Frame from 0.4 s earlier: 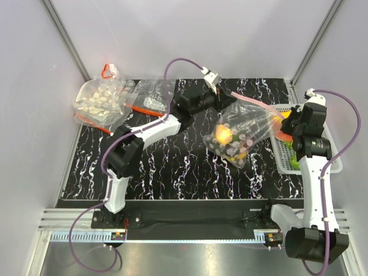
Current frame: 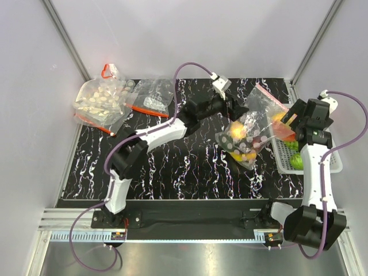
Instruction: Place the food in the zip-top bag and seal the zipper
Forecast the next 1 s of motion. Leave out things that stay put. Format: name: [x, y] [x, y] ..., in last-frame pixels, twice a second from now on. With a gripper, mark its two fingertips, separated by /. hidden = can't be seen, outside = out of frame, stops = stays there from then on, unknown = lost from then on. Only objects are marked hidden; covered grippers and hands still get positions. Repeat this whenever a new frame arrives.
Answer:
robot's left gripper: [235, 97]/[248, 107] [167, 84]/[189, 87] [143, 132]/[163, 133]
robot's right gripper: [288, 118]/[307, 130] [290, 107]/[307, 121] [278, 119]/[292, 134]

